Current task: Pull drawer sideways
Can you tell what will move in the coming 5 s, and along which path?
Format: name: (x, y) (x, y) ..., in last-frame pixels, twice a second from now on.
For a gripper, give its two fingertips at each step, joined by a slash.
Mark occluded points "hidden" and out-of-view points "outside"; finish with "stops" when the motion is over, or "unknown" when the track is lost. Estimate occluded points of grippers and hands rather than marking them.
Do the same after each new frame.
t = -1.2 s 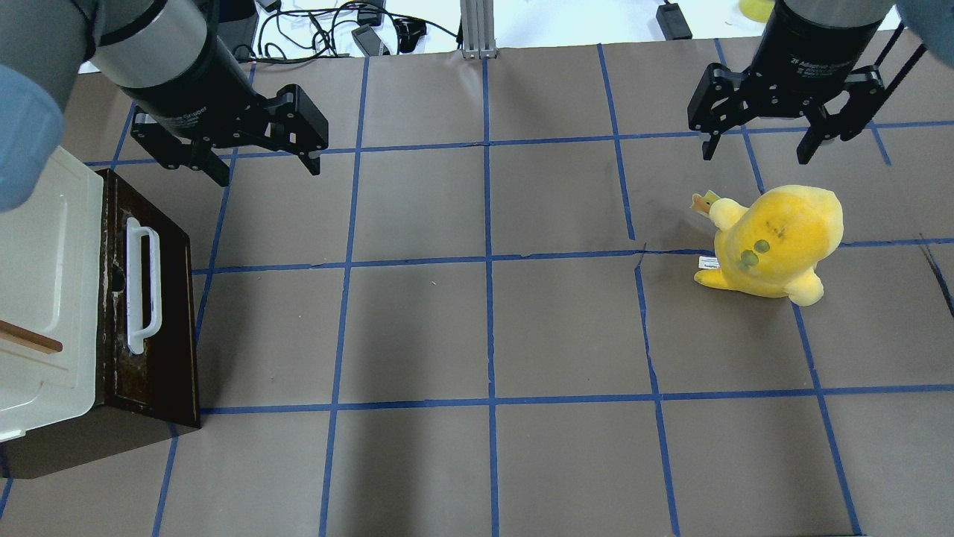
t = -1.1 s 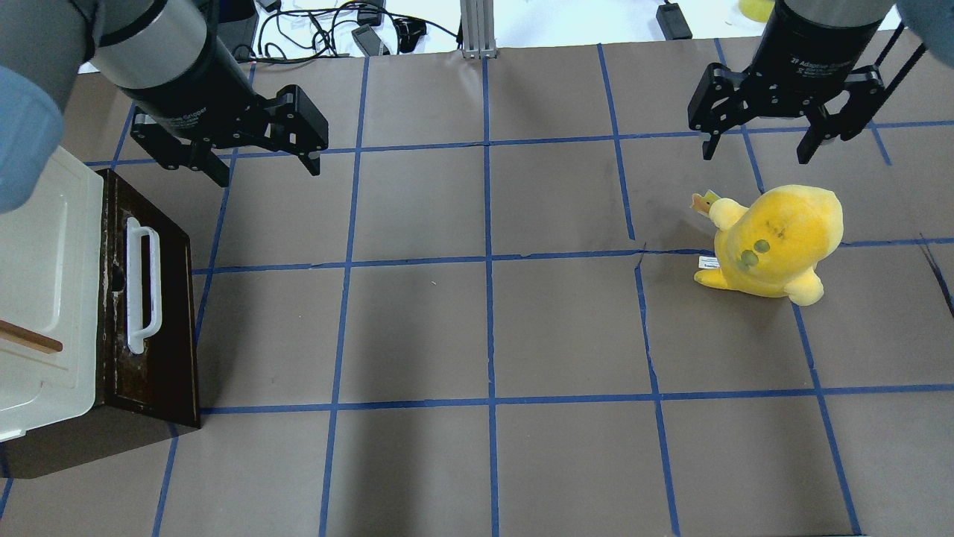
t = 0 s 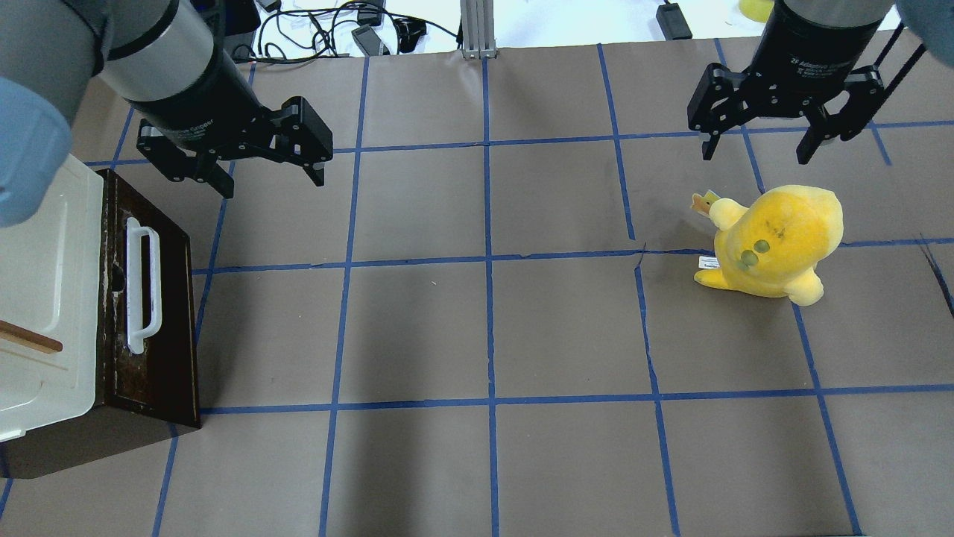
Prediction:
robot's left gripper: (235, 190)/(317, 178) (249, 206)/(328, 194) (268, 268)/(342, 268) (209, 322)/(277, 337) (146, 292)/(201, 330) (137, 275)/(181, 315) (128, 275)/(163, 309) (135, 285)/(152, 302) (136, 287)/(149, 299) (142, 286)/(154, 298) (158, 281)/(170, 293)

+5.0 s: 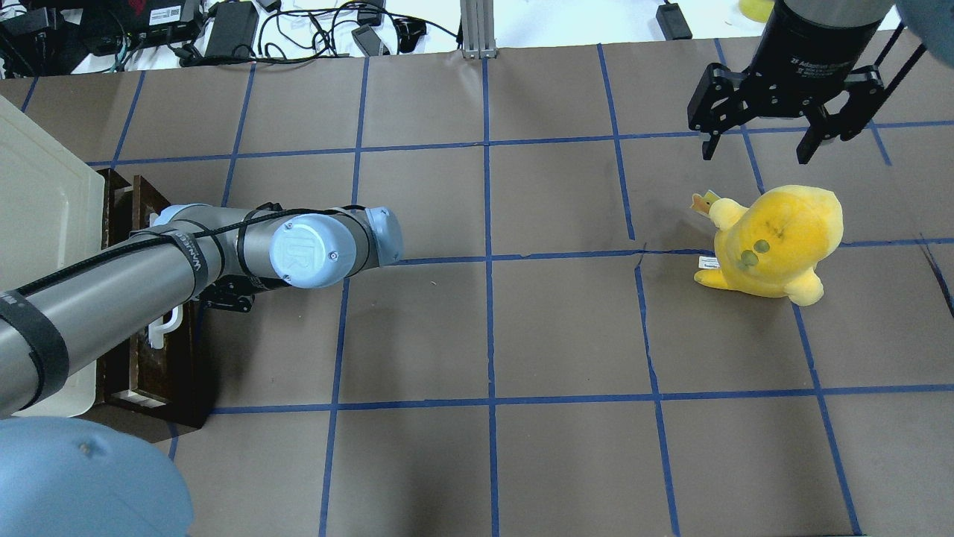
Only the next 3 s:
dark wooden drawer with white handle: (119, 292) (138, 291) (152, 290) stops
robot's left gripper: (157, 281)/(169, 294) (178, 273)/(189, 286) (196, 268)/(206, 280) (205, 266)/(215, 279) (202, 257)/(222, 279) (216, 227)/(279, 257) (261, 213)/(342, 216)

